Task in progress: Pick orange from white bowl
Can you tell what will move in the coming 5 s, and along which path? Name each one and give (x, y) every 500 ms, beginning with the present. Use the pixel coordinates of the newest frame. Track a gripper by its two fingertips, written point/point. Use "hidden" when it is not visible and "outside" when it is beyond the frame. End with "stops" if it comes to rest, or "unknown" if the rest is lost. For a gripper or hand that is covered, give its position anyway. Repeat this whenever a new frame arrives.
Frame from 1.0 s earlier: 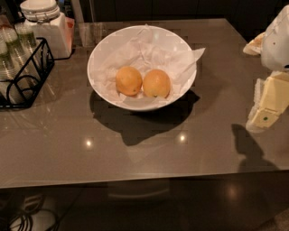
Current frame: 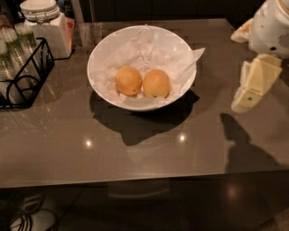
robot gripper: (238, 109)/(233, 37) (205, 86)/(198, 34) (195, 83)/(189, 33) (182, 83)/(177, 34) (163, 82)/(159, 34) (162, 85)/(160, 38) (158, 92)/(159, 46) (157, 94)/(158, 52) (154, 90)/(154, 61) (155, 96)/(155, 59) (153, 98)/(152, 62)

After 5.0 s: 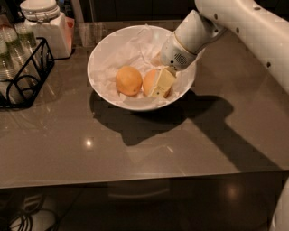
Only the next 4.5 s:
orange: (157, 84) (157, 84) (156, 84) (156, 85) (155, 85) (154, 78) (153, 70) (157, 63) (165, 59) (173, 58)
robot gripper: (153, 98)/(152, 62) (154, 100)/(153, 66) (155, 100)/(154, 68) (155, 99)/(155, 70) (156, 98)/(156, 72) (154, 92)/(153, 65) (151, 87)/(151, 58) (155, 80)/(155, 49) (162, 77)/(163, 43) (169, 77)/(171, 40)

